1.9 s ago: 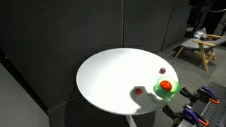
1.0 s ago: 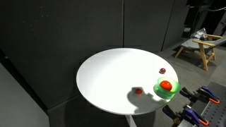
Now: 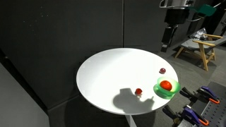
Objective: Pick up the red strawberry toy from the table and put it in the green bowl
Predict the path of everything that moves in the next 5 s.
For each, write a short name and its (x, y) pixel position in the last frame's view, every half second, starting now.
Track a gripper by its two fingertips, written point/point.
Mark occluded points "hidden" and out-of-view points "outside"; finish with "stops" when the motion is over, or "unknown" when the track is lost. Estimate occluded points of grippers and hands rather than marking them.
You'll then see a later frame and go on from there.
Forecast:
gripper: (168, 47)/(164, 52) (158, 55)/(153, 61) (154, 62)/(147, 68) (154, 67)/(147, 73) (154, 67)/(146, 73) (154, 68)/(146, 74) (152, 73)/(145, 79) (150, 77)/(143, 84) (148, 81)/(142, 88) (145, 83)/(139, 90) (143, 85)/(137, 92)

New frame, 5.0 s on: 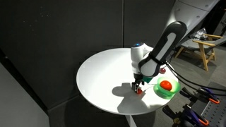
red strawberry toy: (139, 91) (139, 91) (140, 91) (140, 90) (141, 85) (144, 78) (154, 74) (163, 71) (170, 72) (174, 74) (174, 75)
gripper: (143, 85)/(137, 92) (142, 86)/(136, 93) (140, 89)/(137, 92) (142, 88)/(139, 92) (141, 82)/(138, 86) (145, 76)/(142, 80) (155, 72)/(151, 75) (165, 69)/(160, 72) (173, 71)/(168, 73) (176, 73)/(171, 75) (177, 73)/(172, 75)

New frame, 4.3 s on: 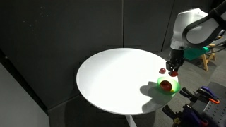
red strawberry toy: (174, 74) (174, 74) (174, 75) (174, 76) (173, 80) (172, 84) stops
gripper: (176, 72)/(170, 75) (176, 73)/(171, 75) (177, 74)/(172, 76) (176, 75)/(171, 77) (175, 77)/(170, 79) (175, 77)/(169, 80) (175, 76)/(167, 81) (170, 76)/(163, 82) (169, 74)/(163, 81) (172, 70)/(166, 77) (173, 67)/(166, 74)

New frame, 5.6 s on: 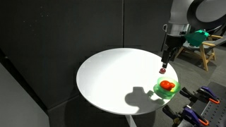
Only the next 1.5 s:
gripper: (172, 61)/(165, 68) (172, 59)/(164, 64) stops

